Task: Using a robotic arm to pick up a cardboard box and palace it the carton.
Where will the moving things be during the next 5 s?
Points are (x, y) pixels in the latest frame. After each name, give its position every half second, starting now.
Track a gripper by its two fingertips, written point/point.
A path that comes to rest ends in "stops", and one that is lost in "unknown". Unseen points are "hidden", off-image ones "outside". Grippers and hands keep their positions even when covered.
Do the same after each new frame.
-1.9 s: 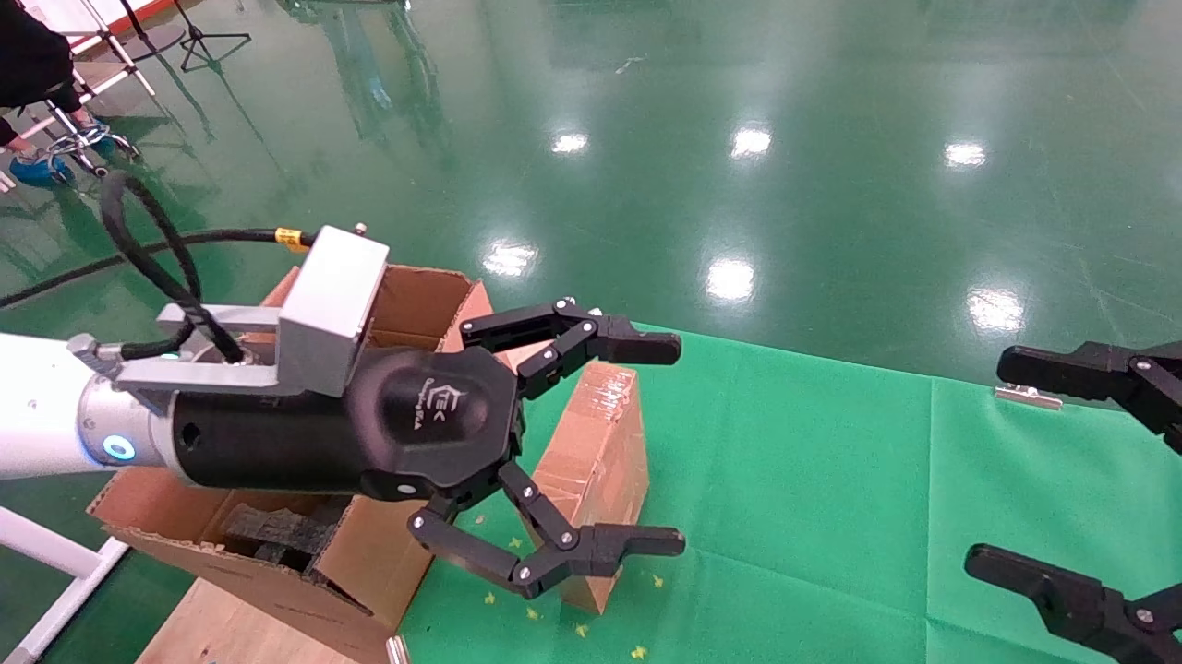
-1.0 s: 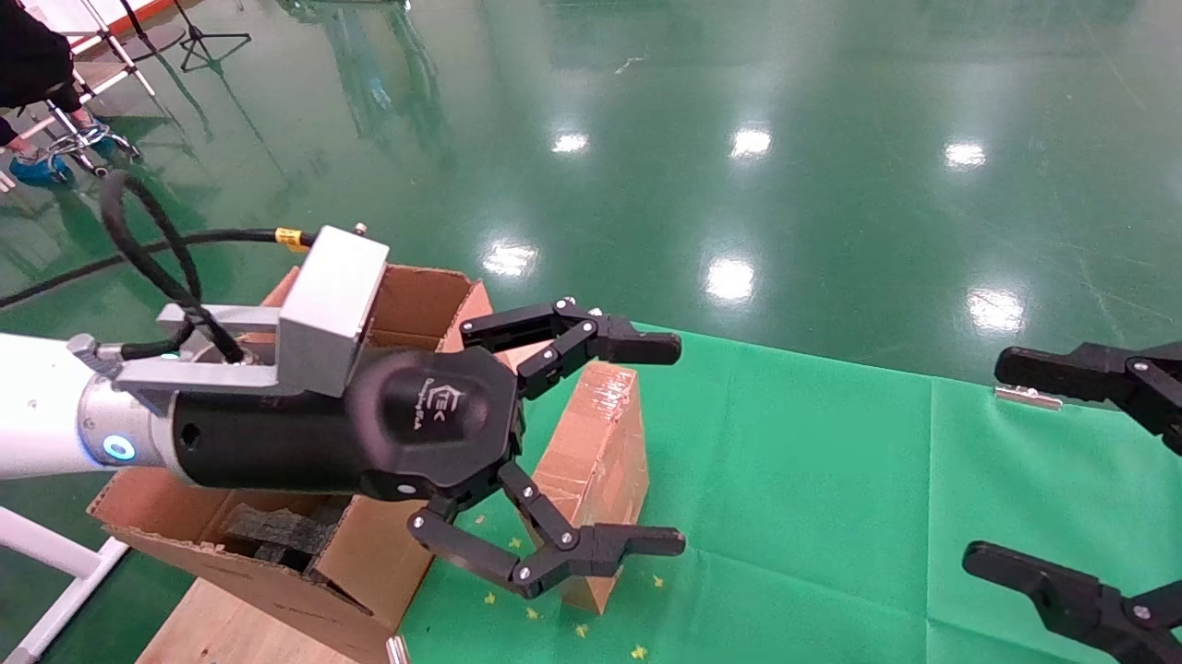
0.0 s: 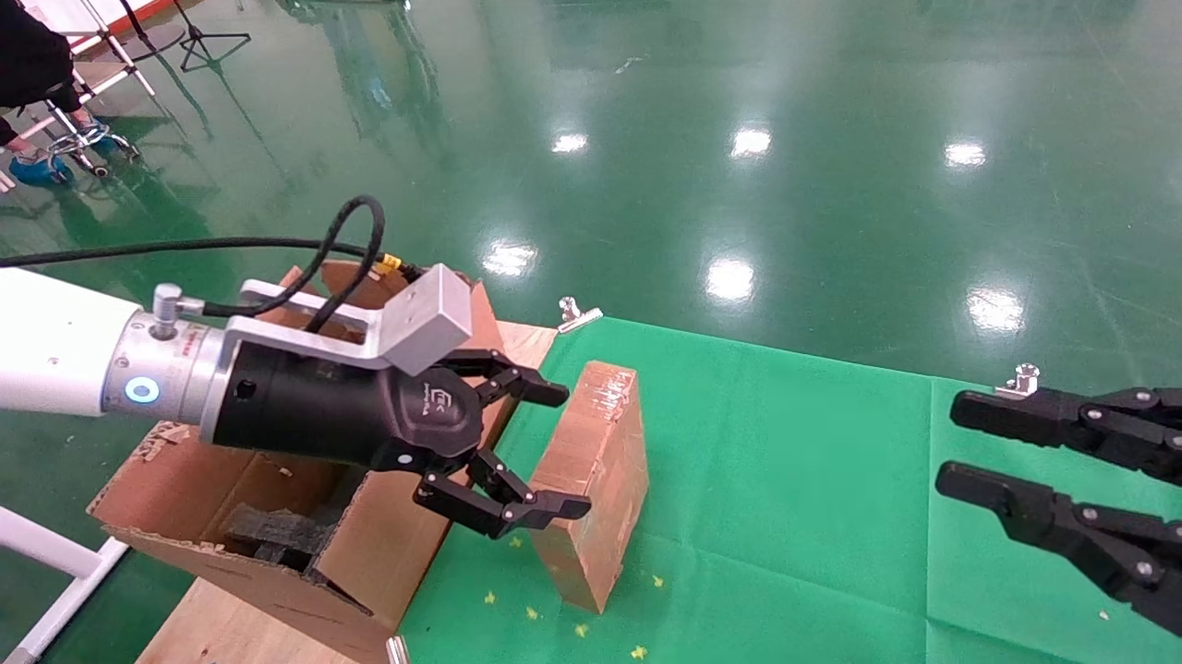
small taped cardboard box: (587, 485) (587, 485) (587, 485) (589, 485) (590, 485) (595, 474) (616, 419) (482, 219) (307, 203) (242, 320) (241, 371)
robot's left gripper: (574, 524)/(567, 430) (618, 480)/(587, 412) (622, 491)/(580, 432) (621, 520)/(579, 461) (621, 521)/(581, 465) (620, 515)/(590, 473) (623, 473)/(608, 455) (518, 172)/(509, 168) (296, 195)/(289, 192) (240, 312)/(233, 309) (238, 370)/(232, 368)

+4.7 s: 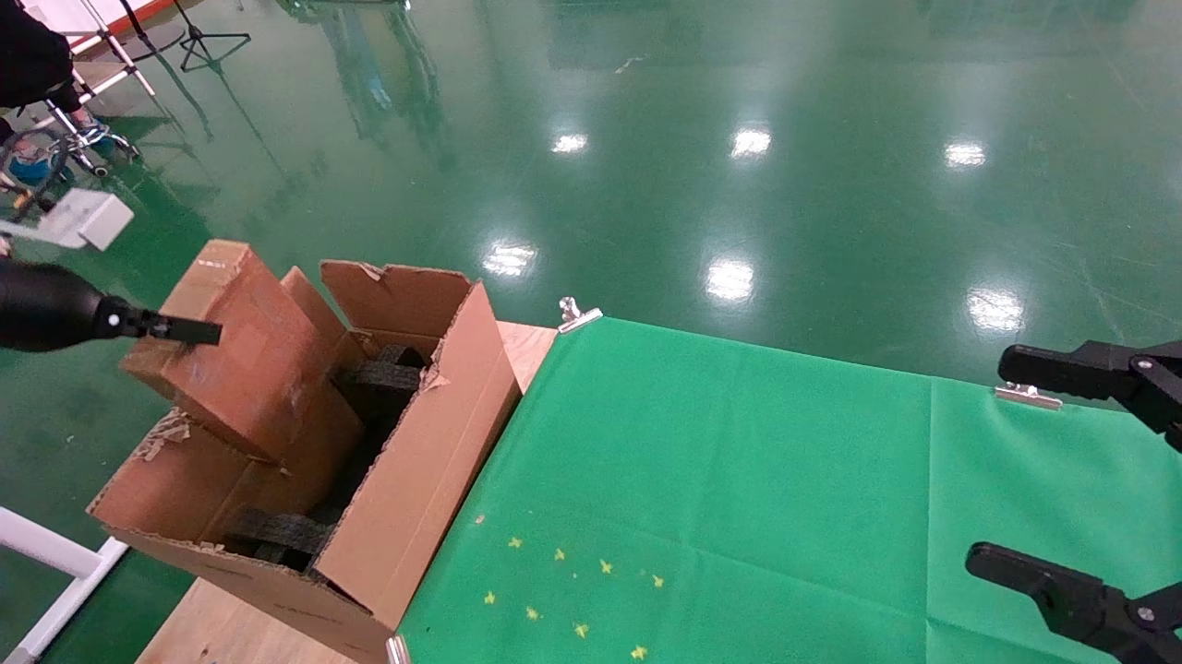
small taped cardboard box: (235, 352) (245, 384) (256, 416) (266, 444) (273, 455) (274, 453) (284, 459) (286, 459) (288, 456) (317, 464) (345, 472)
robot's left gripper: (235, 339)/(229, 337) (242, 387)/(236, 385) (250, 424)/(244, 421) (256, 453)/(250, 451) (261, 463)/(255, 460) (263, 462)/(258, 460) (281, 474)/(275, 472) (285, 475)/(278, 472) (286, 470)/(267, 463) (301, 435)/(261, 423) (361, 299)/(314, 303)

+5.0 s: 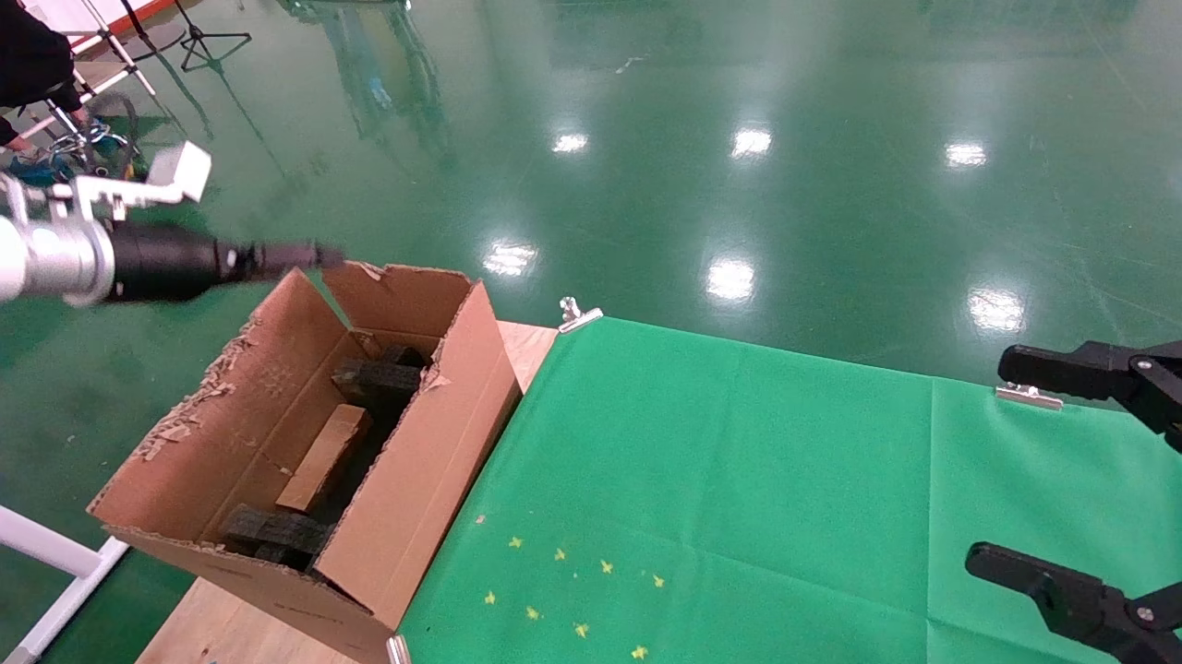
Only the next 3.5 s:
robot's left gripper: (361, 299)/(314, 303) (416, 197)/(386, 229) (454, 199)/(422, 217) (521, 227)/(490, 214) (589, 306)/(565, 247) (647, 470)/(644, 341) (667, 617)/(682, 432) (665, 593)/(677, 417)

